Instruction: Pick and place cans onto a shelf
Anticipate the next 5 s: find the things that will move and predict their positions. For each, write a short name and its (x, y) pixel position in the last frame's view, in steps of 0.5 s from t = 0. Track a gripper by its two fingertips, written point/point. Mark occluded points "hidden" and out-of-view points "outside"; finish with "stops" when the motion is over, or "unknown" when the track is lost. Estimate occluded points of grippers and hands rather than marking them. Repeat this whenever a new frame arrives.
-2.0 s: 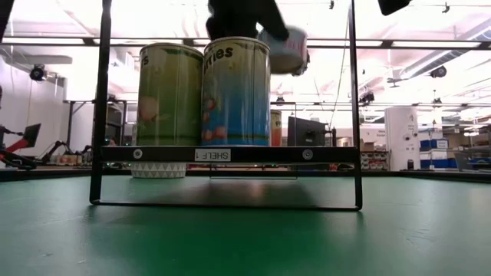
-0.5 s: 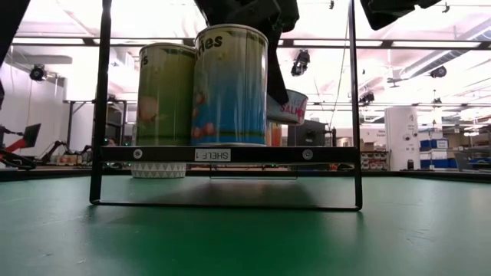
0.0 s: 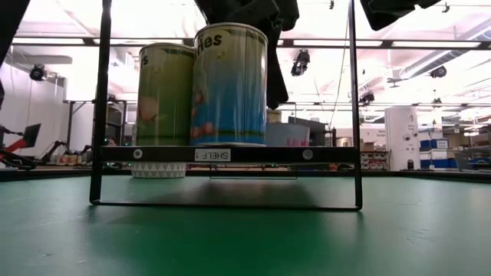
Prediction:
short salmon can: (287, 139) (285, 139) (279, 139) (272, 139) (265, 139) (253, 138) (249, 137) stops
robot's left gripper: (275, 105)/(283, 99) (288, 44)/(288, 32) outside outside outside outside outside outside outside outside outside
robot's right gripper: (372, 2)/(372, 2) (370, 33)/(369, 33) (345, 101)/(345, 102) (322, 132)/(322, 132) (294, 131)/(294, 131) (282, 131)/(282, 131) (285, 121)/(284, 121) (292, 46)/(292, 46) outside outside outside

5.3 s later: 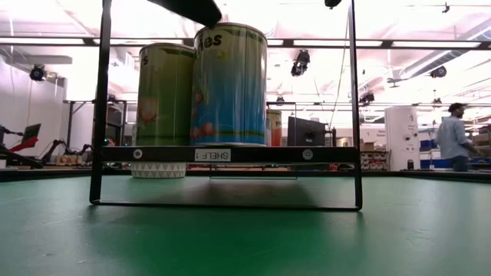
robot's left gripper: (216, 19)/(216, 19) (233, 56)/(233, 56) (238, 65)/(238, 65) (245, 37)/(245, 37) outside outside outside outside (169, 32)/(169, 32) (177, 45)/(177, 45) (180, 48)/(180, 48)
robot's right gripper: outside outside outside outside outside (257, 18)/(257, 18) (250, 16)/(250, 16) outside (262, 47)/(262, 47) (261, 60)/(261, 60) (265, 48)/(265, 48)

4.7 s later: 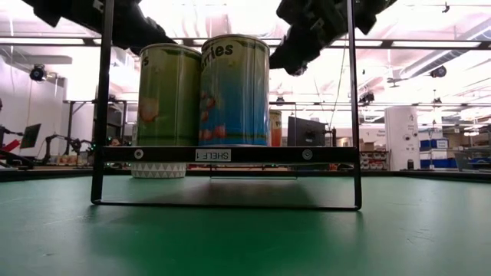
robot's left gripper: (177, 47)/(177, 47) (182, 47)/(182, 47) (169, 47)/(169, 47) (153, 51)/(153, 51) (152, 48)/(152, 48) (152, 48)/(152, 48) (153, 47)/(153, 47) (153, 47)/(153, 47) (156, 65)/(156, 65) (173, 71)/(173, 71) (189, 85)/(189, 85)
robot's right gripper: (263, 64)/(263, 64) (263, 36)/(263, 36) (242, 9)/(242, 10) (234, 34)/(234, 34) (243, 53)/(244, 53) (248, 69)/(248, 69) (243, 65)/(243, 65) (237, 49)/(237, 49) (227, 41)/(228, 41) (230, 39)/(230, 39) (240, 66)/(240, 66)

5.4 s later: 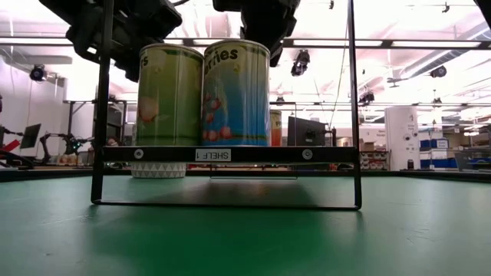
robot's left gripper: (189, 91)/(189, 91) (184, 90)/(184, 90) (177, 86)/(177, 86) (171, 81)/(171, 81) (132, 14)/(132, 14) (110, 23)/(110, 23) (106, 37)/(106, 37) (113, 57)/(113, 57) (116, 60)/(116, 60) stops
robot's right gripper: (243, 76)/(243, 76) (243, 76)/(243, 76) (241, 75)/(241, 75) (241, 47)/(241, 48) outside (322, 13)/(322, 13) (353, 31)/(353, 31) (380, 26)/(380, 26) (388, 43)/(388, 43) (393, 48)/(393, 48) (395, 76)/(395, 76)

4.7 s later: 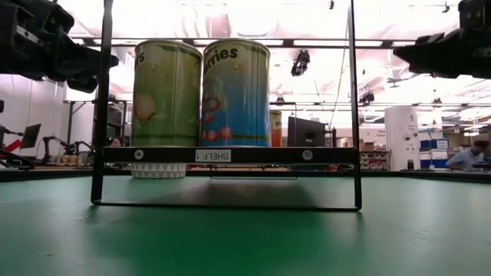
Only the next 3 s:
robot's right gripper: (393, 63)/(393, 63) (395, 77)/(395, 77) stops

